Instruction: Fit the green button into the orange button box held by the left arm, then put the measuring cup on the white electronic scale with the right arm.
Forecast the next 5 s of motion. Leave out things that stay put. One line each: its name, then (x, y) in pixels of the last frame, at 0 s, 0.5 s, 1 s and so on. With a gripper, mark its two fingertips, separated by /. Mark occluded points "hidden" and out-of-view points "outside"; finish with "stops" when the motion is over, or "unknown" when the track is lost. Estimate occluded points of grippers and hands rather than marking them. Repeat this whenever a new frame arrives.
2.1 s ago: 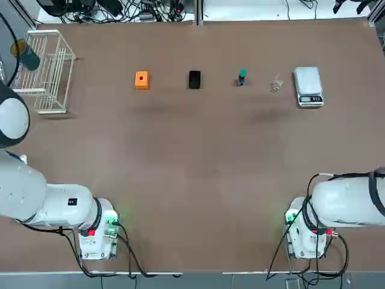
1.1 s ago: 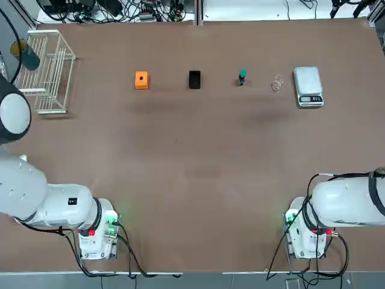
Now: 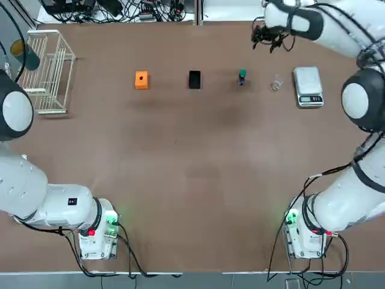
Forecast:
green push button: (242, 77) (242, 77) (242, 77) (242, 77) (241, 76) (241, 76) (228, 55) (199, 64) (194, 70) stops
left gripper: outside outside (63, 20)/(81, 18) (69, 22)/(88, 20) (76, 24)/(95, 23) (82, 26)/(102, 25) (101, 43)/(119, 43) (120, 63)/(137, 61) (129, 72)/(146, 70) (132, 75)/(148, 75) (133, 78)/(149, 78)
right gripper: (254, 49)/(271, 52) (235, 66)/(250, 70) (235, 73)/(248, 76) (236, 73)/(247, 75) (237, 73)/(246, 75) (238, 73)/(244, 74) (225, 51)/(232, 53) (196, 60)/(203, 61) (191, 66)/(197, 68) stops

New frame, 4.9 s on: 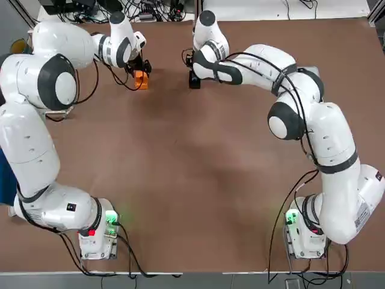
orange button box: (142, 80) (142, 80) (141, 79) (141, 78) (140, 77) (141, 68) (149, 60) (161, 59) (179, 62) (190, 64) (193, 68)
left gripper: (132, 78)/(149, 77) (133, 80)/(149, 79) (133, 80)/(148, 79) (133, 78)/(147, 77) (132, 76)/(146, 76) (133, 68)/(148, 67) (142, 60)/(157, 59) (154, 58)/(168, 57) (172, 61)/(186, 60) (183, 64)/(197, 63) (186, 67)/(200, 66)
right gripper: (191, 69)/(197, 70) (191, 70)/(197, 72) (191, 72)/(197, 73) (191, 72)/(198, 74) (191, 73)/(198, 75) (190, 73)/(199, 75) (189, 62)/(201, 65) (207, 44)/(222, 47) (247, 22)/(266, 27) (296, 14)/(317, 16) (318, 15)/(340, 16)

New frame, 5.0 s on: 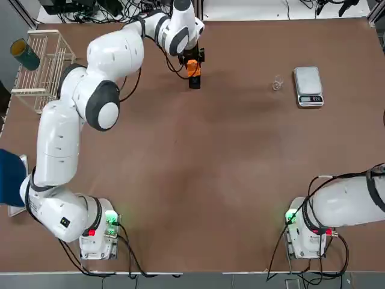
right gripper: (318, 15)/(340, 16) (307, 17)/(329, 17) (279, 42)/(298, 43) (270, 60)/(287, 61) (268, 69)/(282, 70) (267, 75)/(280, 77) (268, 79)/(279, 81) (270, 80)/(278, 81) (272, 81)/(278, 82) stops

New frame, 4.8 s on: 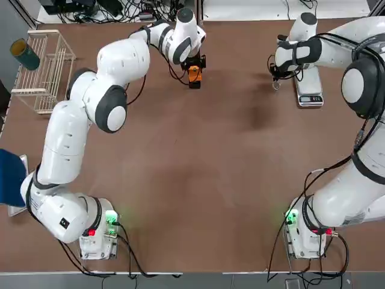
small clear measuring cup: (277, 83) (277, 83) (276, 82) (276, 82) (278, 76) (298, 70) (315, 71) (313, 71) (312, 73) stops
right gripper: (274, 81)/(277, 81) (274, 80)/(277, 81) (274, 79)/(277, 80) (274, 79)/(277, 79) (277, 73)/(280, 74) (298, 67)/(301, 67) (315, 67)/(318, 68) (313, 67)/(316, 68) (311, 70)/(314, 70) (310, 71)/(314, 71) (308, 71)/(315, 72)

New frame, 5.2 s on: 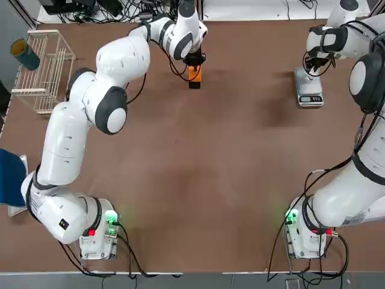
right gripper: (307, 72)/(315, 72) (306, 73)/(316, 73) (306, 72)/(317, 72) (312, 54)/(327, 53) (318, 35)/(337, 34) (323, 23)/(344, 21) (325, 20)/(347, 18) (327, 16)/(350, 14) stops

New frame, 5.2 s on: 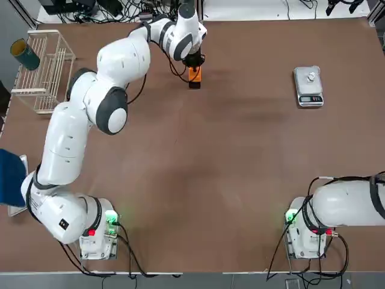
left gripper: (194, 72)/(196, 72) (194, 72)/(196, 72) (194, 72)/(196, 72) (194, 71)/(196, 71) (194, 71)/(196, 71) (193, 69)/(195, 69) (181, 52)/(188, 51) outside outside outside outside

